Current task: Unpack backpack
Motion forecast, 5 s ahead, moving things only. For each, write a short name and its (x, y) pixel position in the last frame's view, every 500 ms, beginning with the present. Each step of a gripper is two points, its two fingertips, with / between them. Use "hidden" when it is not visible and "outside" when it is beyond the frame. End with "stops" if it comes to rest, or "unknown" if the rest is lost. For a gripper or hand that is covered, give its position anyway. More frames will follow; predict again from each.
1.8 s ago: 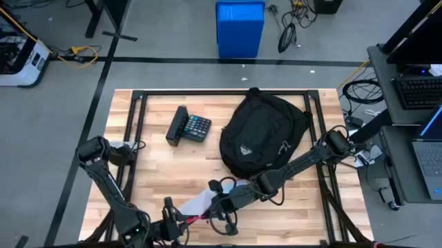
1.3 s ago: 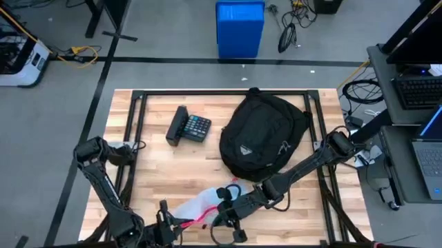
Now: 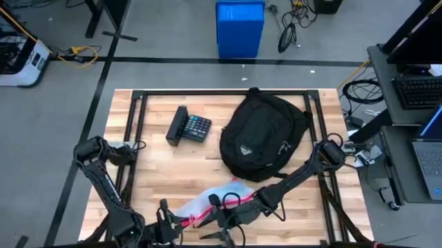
left gripper: (189, 218)/(189, 221) (195, 213)/(195, 216) (197, 212)/(196, 215) (198, 213)/(197, 215) (199, 213)/(198, 216) (199, 213)/(198, 216) (199, 213)/(198, 216) (198, 215)/(196, 218) (194, 220)/(193, 223) stops
right gripper: (197, 227)/(200, 238) (194, 221)/(197, 231) (195, 220)/(197, 228) (197, 220)/(198, 227) (198, 220)/(200, 226) (199, 221)/(200, 225) (200, 222)/(201, 224) (209, 224)/(209, 226) (231, 224)/(231, 226) (252, 217)/(253, 219) (265, 215)/(266, 217)

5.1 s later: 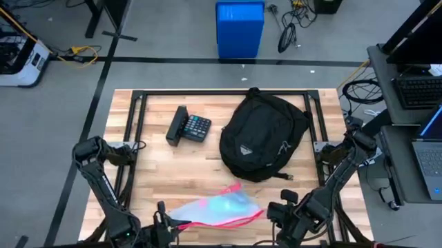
translucent pouch with pink zipper: (218, 209) (218, 209) (217, 210) (217, 210) (215, 210) (212, 208) (212, 206) (212, 203) (212, 200) stops
left gripper: (192, 222)/(191, 225) (192, 222)/(191, 225) (192, 222)/(191, 224) (192, 221)/(191, 224) (193, 221)/(191, 224) (193, 222)/(191, 224) (198, 216)/(199, 221) (205, 208)/(209, 217) (212, 201)/(218, 212) (215, 197)/(222, 211) (209, 193)/(216, 212)
right gripper: (267, 214)/(269, 217) (270, 216)/(272, 221) (259, 218)/(263, 228) (238, 217)/(241, 229) (232, 215)/(234, 226) (230, 210)/(232, 214) (228, 203)/(229, 205) (225, 195)/(226, 198) (222, 188)/(223, 190) stops

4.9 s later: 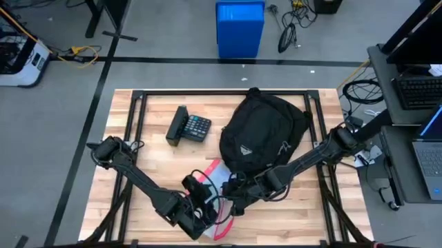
translucent pouch with pink zipper: (213, 199) (211, 198) (210, 197) (209, 196) (210, 196) (210, 195) (209, 194) (207, 190) (205, 189) (203, 188) (202, 187)
left gripper: (211, 190)/(218, 210) (204, 204)/(209, 218) (214, 212)/(218, 226) (224, 220)/(227, 234) (228, 214)/(231, 230) (221, 203)/(223, 218) (221, 205)/(223, 219) (216, 196)/(218, 211) (211, 194)/(215, 208) (206, 194)/(211, 206) (203, 197)/(209, 208)

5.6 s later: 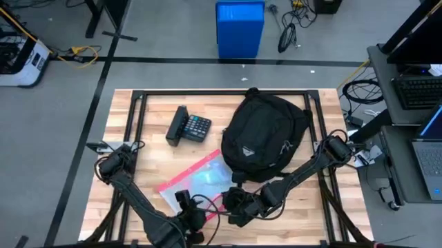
left gripper: (200, 203)/(206, 213) (202, 215)/(208, 223) (203, 219)/(209, 227) (202, 225)/(209, 233) (202, 220)/(209, 228) (203, 212)/(209, 221) (198, 213)/(205, 221) (192, 215)/(201, 222) (186, 217)/(198, 223) (187, 217)/(198, 224) (193, 216)/(199, 220)
right gripper: (222, 194)/(223, 196) (220, 188)/(222, 191) (220, 187)/(222, 190) (221, 187)/(222, 190) (221, 187)/(222, 190) (221, 187)/(222, 190) (221, 195)/(223, 200) (221, 204)/(223, 212) (222, 213)/(223, 224) (219, 203)/(222, 216) (221, 202)/(223, 210)

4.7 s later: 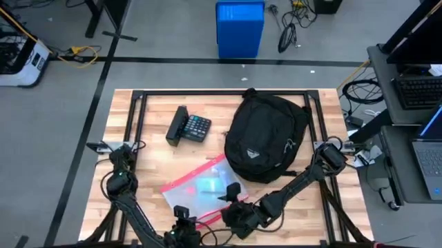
translucent pouch with pink zipper: (204, 190) (205, 193) (215, 213) (220, 213) (222, 209) (223, 205) (224, 201) (224, 198) (223, 195) stops
left gripper: (188, 217)/(198, 224) (197, 215)/(200, 217) (205, 206)/(207, 208) (211, 195)/(213, 197) (211, 194)/(213, 196) (211, 192)/(213, 194) (211, 192)/(213, 193) (211, 193)/(213, 194) (209, 196)/(212, 197) (202, 204)/(205, 206) (196, 205)/(204, 208)
right gripper: (218, 198)/(221, 212) (224, 205)/(225, 208) (228, 227)/(229, 230) (224, 223)/(226, 225) (228, 225)/(231, 231) (232, 228)/(236, 238) (235, 230)/(239, 242) (233, 228)/(236, 242) (232, 222)/(235, 237) (232, 216)/(236, 232) (232, 217)/(237, 233)

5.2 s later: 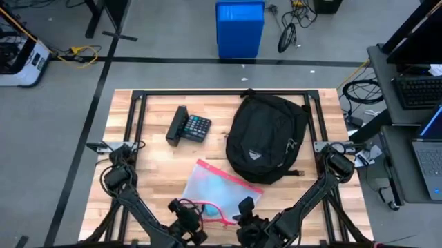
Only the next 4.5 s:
left gripper: (194, 206)/(204, 208) (204, 203)/(211, 210) (207, 200)/(215, 209) (208, 199)/(217, 209) (204, 198)/(212, 212) (195, 203)/(205, 211) (204, 205)/(207, 212) (206, 203)/(209, 210) (208, 201)/(212, 208) (209, 199)/(214, 206)

